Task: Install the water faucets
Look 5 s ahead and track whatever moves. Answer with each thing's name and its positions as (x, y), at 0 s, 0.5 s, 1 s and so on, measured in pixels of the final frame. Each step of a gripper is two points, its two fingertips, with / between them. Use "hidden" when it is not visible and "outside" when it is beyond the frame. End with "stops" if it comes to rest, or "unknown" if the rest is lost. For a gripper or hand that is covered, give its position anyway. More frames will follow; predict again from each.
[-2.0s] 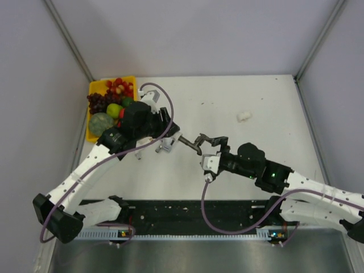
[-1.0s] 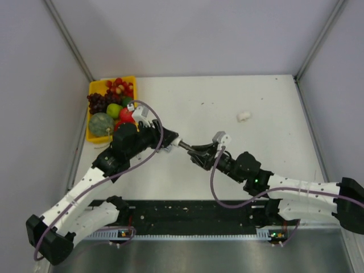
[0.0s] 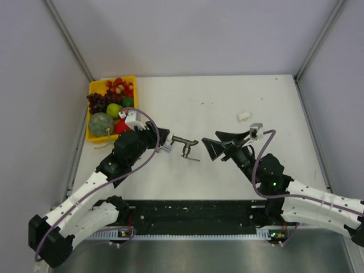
dark metal faucet: (186, 146) (185, 149) (185, 153) (184, 156) (188, 149) (196, 139) (188, 127) (195, 130) (196, 137) (196, 142) (193, 144)
white elbow pipe fitting: (168, 137) (170, 138) (173, 139) (175, 140) (174, 138) (172, 137) (165, 124) (173, 126) (176, 132) (178, 135) (173, 133)
robot's left gripper: (160, 131)/(168, 130) (166, 129)/(174, 129) (170, 134)/(179, 133) (171, 135)/(179, 135) (170, 131)/(177, 132) (169, 132)/(174, 136) (156, 112)/(163, 112) (166, 116)/(173, 116) (172, 126)/(178, 126) (173, 126)/(180, 127) (168, 124)/(174, 126)
robot's right gripper: (203, 138)/(216, 132) (205, 157)/(215, 136) (196, 162)/(199, 142) (184, 162)/(187, 149) (183, 154)/(186, 151) (190, 146)/(190, 148) (210, 131)/(211, 140) (201, 147)/(218, 127) (191, 160)/(198, 137) (195, 148)/(200, 137) (192, 144)/(195, 140)

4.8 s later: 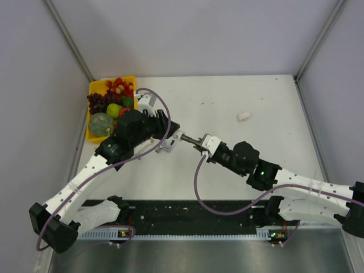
dark metal faucet: (195, 143) (190, 144) (198, 146) (206, 147) (210, 146) (210, 145) (211, 145) (215, 148) (215, 145) (216, 142) (218, 140)
white elbow pipe fitting: (177, 134) (168, 130) (194, 152) (203, 162) (199, 161) (199, 161) (199, 161) (200, 161) (199, 156) (199, 152) (202, 149)
robot's left gripper: (172, 124)/(179, 125) (162, 123)/(168, 126) (157, 122)/(157, 122) (156, 121)/(156, 121) (175, 142)/(183, 142) (178, 157)/(187, 156) (177, 160)/(186, 159) (180, 161)/(188, 158) (187, 153)/(193, 149) (192, 154)/(198, 151) (198, 150)/(202, 149)
robot's right gripper: (196, 143)/(198, 140) (187, 141)/(189, 142) (187, 135)/(185, 142) (194, 138)/(194, 143) (206, 128)/(218, 128) (206, 141)/(219, 135) (204, 147)/(213, 140) (208, 146)/(210, 144) (208, 139)/(212, 137) (212, 134)/(216, 132) (213, 134)/(218, 132)

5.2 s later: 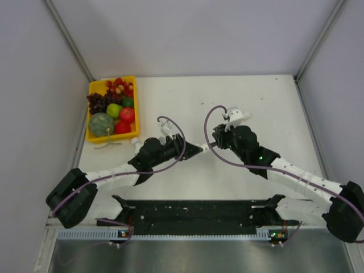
dark metal faucet: (219, 140) (212, 140) (200, 157) (199, 155) (200, 151) (199, 151) (197, 150) (203, 147) (204, 143) (200, 143) (200, 143)
white elbow pipe fitting: (202, 148) (190, 142) (187, 141) (187, 137) (185, 135) (185, 134) (184, 132) (185, 132) (181, 132) (177, 134) (177, 134)
robot's left gripper: (199, 149)/(202, 149) (187, 140)/(191, 142) (186, 136)/(188, 137) (187, 136)/(188, 133) (184, 132)/(185, 129) (183, 131)/(184, 128) (182, 131)/(184, 127) (183, 129)/(183, 128) (178, 129)/(179, 134) stops
robot's right gripper: (214, 133)/(219, 132) (208, 137)/(221, 127) (208, 163)/(213, 141) (194, 173)/(199, 150) (195, 166)/(203, 146) (195, 163)/(202, 144) (195, 153)/(198, 148) (199, 148)/(202, 145) (197, 147)/(200, 144) (194, 149)/(196, 145) (194, 148)/(196, 145)

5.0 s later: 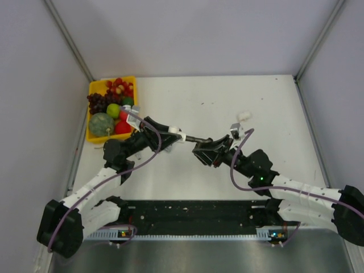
dark metal faucet: (200, 143) (198, 153) (194, 153) (191, 152) (193, 148) (197, 144) (201, 140) (196, 144) (190, 146) (180, 148) (175, 140)
white elbow pipe fitting: (177, 134) (179, 143) (177, 141) (174, 138) (175, 136) (177, 135) (179, 134) (178, 134) (176, 133) (173, 130) (167, 121)
robot's left gripper: (180, 130)/(181, 134) (181, 138)/(183, 143) (176, 135)/(179, 139) (172, 137)/(176, 137) (172, 134)/(176, 131) (175, 135)/(178, 133) (178, 132)/(181, 132) (179, 131)/(182, 132) (176, 131)/(178, 136) (172, 125)/(175, 130) (165, 118)/(169, 117)
robot's right gripper: (194, 148)/(196, 145) (194, 156)/(195, 156) (199, 142)/(198, 149) (214, 131)/(212, 137) (199, 148)/(213, 134) (198, 146)/(212, 133) (195, 145)/(204, 135) (193, 143)/(195, 140) (185, 147)/(184, 149) (189, 145)/(187, 153) (195, 138)/(201, 134)

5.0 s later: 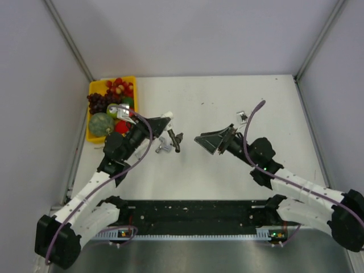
dark metal faucet: (175, 140) (179, 144) (182, 143) (183, 143) (186, 145) (186, 151) (187, 153) (188, 150) (185, 152) (189, 146) (193, 141)
white elbow pipe fitting: (167, 121) (168, 128) (170, 128) (172, 125) (177, 123) (177, 130) (176, 133) (177, 131) (177, 129) (180, 125) (180, 123)
robot's left gripper: (165, 118)/(169, 117) (165, 126)/(169, 123) (168, 127)/(171, 123) (170, 123)/(174, 120) (176, 119)/(178, 120) (178, 120)/(180, 125) (181, 122)/(184, 128) (181, 129)/(183, 133) (181, 128)/(183, 132) (184, 125)/(185, 125) (184, 123)/(184, 122)
robot's right gripper: (195, 138)/(201, 134) (180, 162)/(194, 143) (179, 152)/(192, 138) (184, 142)/(186, 140) (187, 145)/(188, 143) (188, 151)/(189, 148) (188, 153)/(188, 150) (189, 150)/(190, 148) (187, 151)/(187, 149) (192, 146)/(192, 146) (198, 139)/(197, 141)

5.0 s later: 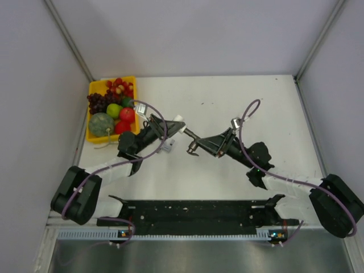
dark metal faucet: (193, 141) (194, 142) (191, 142) (191, 142) (190, 142) (185, 145) (187, 146) (193, 139) (191, 135) (189, 133) (188, 133)
white elbow pipe fitting: (180, 123) (178, 125) (176, 126) (176, 126) (176, 126) (176, 126) (179, 128) (174, 129) (171, 128) (169, 125) (168, 125)
robot's left gripper: (184, 123)/(184, 122) (181, 126)/(182, 123) (178, 128)/(179, 124) (178, 124)/(180, 119) (178, 126)/(180, 121) (178, 127)/(180, 123) (180, 126)/(181, 123) (179, 133)/(180, 130) (166, 123)/(167, 120) (169, 127)/(171, 122) (170, 127)/(172, 122)
robot's right gripper: (198, 139)/(197, 141) (207, 135)/(213, 134) (212, 143)/(227, 126) (200, 154)/(207, 135) (195, 148)/(200, 133) (189, 145)/(191, 139) (189, 147)/(191, 145) (195, 145)/(194, 147) (198, 139)/(197, 146) (191, 145)/(207, 127) (184, 157)/(194, 136)

